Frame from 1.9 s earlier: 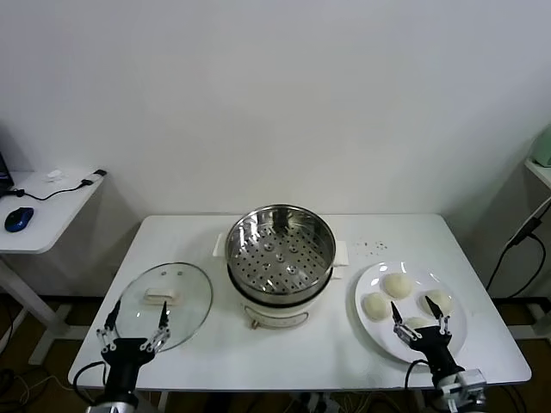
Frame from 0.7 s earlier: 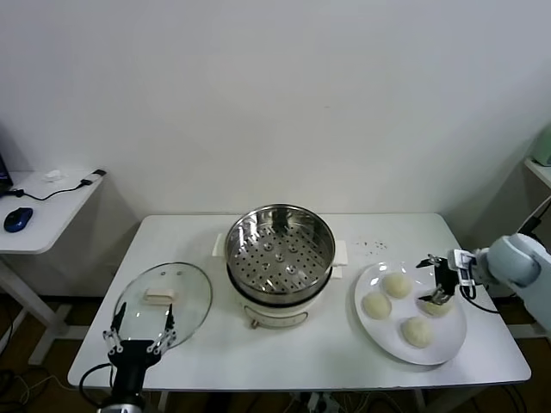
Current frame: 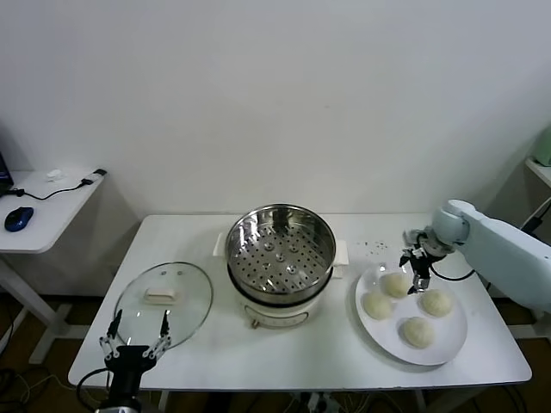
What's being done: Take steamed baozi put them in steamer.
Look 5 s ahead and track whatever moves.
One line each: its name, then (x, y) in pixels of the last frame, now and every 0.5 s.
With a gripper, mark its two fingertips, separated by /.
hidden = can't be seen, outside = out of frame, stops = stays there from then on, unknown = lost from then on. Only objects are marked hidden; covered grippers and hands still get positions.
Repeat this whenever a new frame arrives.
white baozi: (397, 285) (396, 286) (394, 285) (393, 277) (369, 227) (305, 206) (281, 225) (282, 235) stops
robot's left gripper: (120, 308)/(164, 308) (118, 310)/(162, 310) (119, 310)/(163, 310) (119, 313)/(163, 313) (117, 317)/(161, 317) (117, 318)/(160, 319) stops
robot's right gripper: (399, 271)/(407, 298) (398, 277)/(406, 302) (397, 278)/(403, 298) (393, 265)/(400, 283) (349, 205)/(367, 219) (282, 203)/(304, 206) (268, 228)/(289, 227) (270, 237)/(295, 235) (272, 225)/(303, 225) (325, 197)/(347, 222) (381, 246)/(390, 276)

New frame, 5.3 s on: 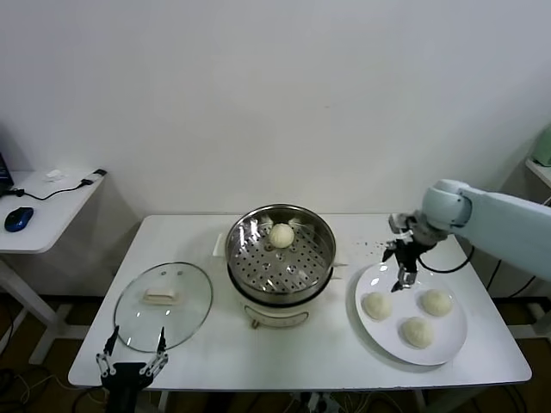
white baozi: (376, 305) (376, 305) (376, 305) (370, 281) (361, 242) (343, 213) (287, 227) (260, 248) (255, 260) stops
robot's left gripper: (117, 324)/(161, 324) (117, 329)/(161, 329) (118, 330)/(162, 330) (118, 331)/(162, 331) (123, 328)/(166, 329) (126, 328)/(169, 330) (127, 325)/(170, 327) (127, 331)/(169, 332) stops
robot's right gripper: (385, 272)/(393, 302) (383, 291)/(390, 320) (375, 295)/(381, 320) (376, 297)/(381, 317) (375, 250)/(379, 270) (326, 196)/(328, 215) (272, 216)/(274, 235) (257, 248)/(259, 267) (256, 247)/(260, 274) (289, 226)/(294, 255) (359, 248)/(368, 279)

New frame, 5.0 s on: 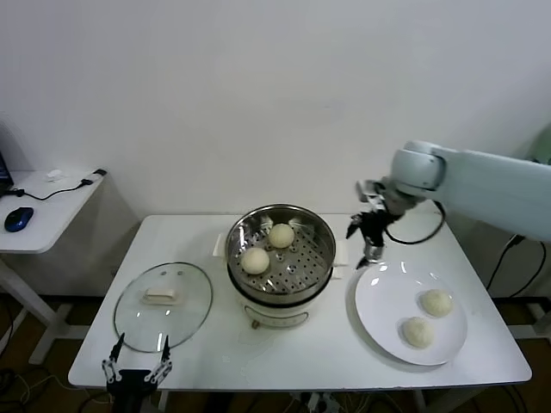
white baozi: (418, 331) (418, 331) (416, 327) (409, 304) (403, 281) (370, 247) (313, 231) (289, 264) (284, 280) stops
robot's left gripper: (123, 331)/(166, 332) (125, 333)/(168, 335) (124, 337)/(167, 339) (124, 339)/(167, 341) (124, 340)/(166, 342) (125, 338)/(168, 340) (129, 339)/(171, 343) (128, 341)/(169, 346) (129, 342)/(170, 347) (132, 340)/(173, 346) (134, 339)/(175, 345)
robot's right gripper: (359, 248)/(368, 279) (408, 301)/(419, 334) (417, 316)/(428, 350) (414, 323)/(423, 347) (408, 305)/(417, 326) (359, 222)/(378, 236) (291, 231)/(314, 233) (277, 275)/(300, 273) (271, 285)/(301, 281) (270, 252)/(304, 255) (344, 209)/(364, 235)

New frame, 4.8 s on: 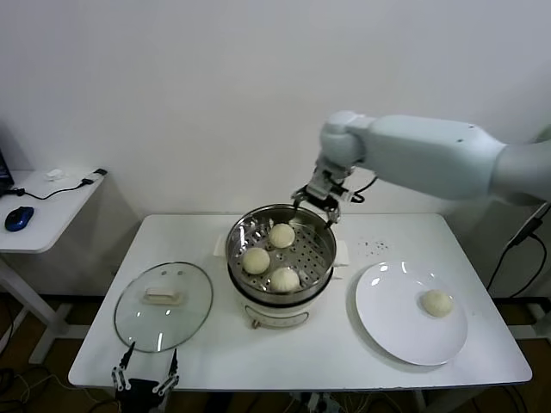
white baozi: (437, 303) (437, 303) (437, 303) (437, 303) (437, 303) (430, 286) (383, 223) (315, 203) (306, 235) (304, 253) (305, 254)
robot's left gripper: (134, 340)/(174, 346) (135, 340)/(176, 346) (138, 340)/(178, 347) (137, 343)/(177, 349) (138, 343)/(179, 350) (138, 344)/(178, 351) (139, 340)/(180, 346) (144, 330)/(185, 335) (141, 327)/(182, 332) stops
robot's right gripper: (305, 211)/(332, 231) (394, 234)/(406, 263) (431, 277)/(440, 306) (437, 291)/(446, 320) (438, 297)/(444, 319) (433, 285)/(437, 303) (386, 214)/(389, 231) (316, 198)/(319, 217) (309, 230)/(312, 248) (308, 246)/(312, 266) (306, 238)/(312, 264)

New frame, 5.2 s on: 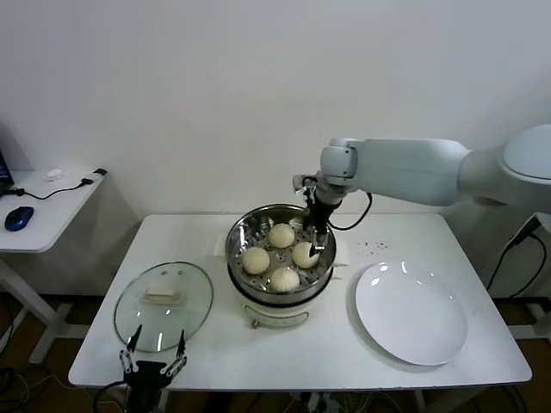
glass lid with white handle: (164, 306) (164, 306) (164, 306) (164, 306) (164, 306) (164, 306) (164, 306) (161, 302) (158, 297) (137, 288) (137, 267)
robot's left gripper: (141, 324)/(182, 328) (136, 317)/(178, 321) (130, 302)/(173, 307) (126, 284)/(166, 297) (142, 279)/(163, 300) (160, 281)/(166, 302) (161, 272)/(164, 293) (159, 266)/(162, 280) (159, 269)/(160, 272) (136, 262)/(137, 264) (121, 234)/(122, 236)
robot's right gripper: (307, 230)/(312, 258) (304, 207)/(302, 236) (328, 183)/(310, 206) (369, 195)/(343, 209) (406, 234)/(377, 242) (423, 257)/(392, 262) (429, 267)/(397, 271) (427, 273)/(396, 277) (428, 275)/(397, 280) (431, 272)/(399, 277) (431, 267)/(400, 273)

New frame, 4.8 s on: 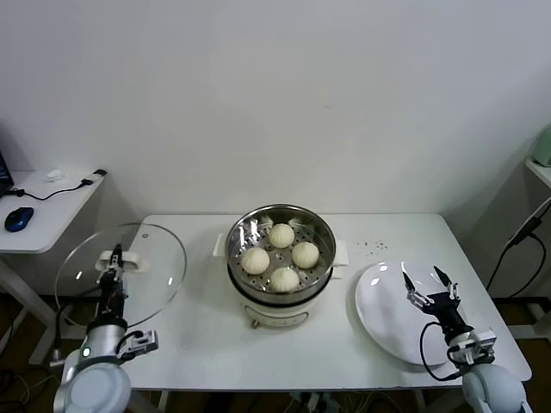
glass lid with white handle: (121, 276) (159, 253) (224, 236) (270, 237) (279, 245) (281, 248) stops
robot's left gripper: (121, 246)/(122, 248) (150, 219)/(150, 221) (218, 200)/(219, 203) (269, 204)/(269, 206) (280, 212)/(280, 214) (283, 216)/(283, 218) (280, 218)/(280, 220) (279, 218)/(280, 224) (272, 213)/(275, 234) (243, 214)/(255, 240) (153, 251)/(185, 268)

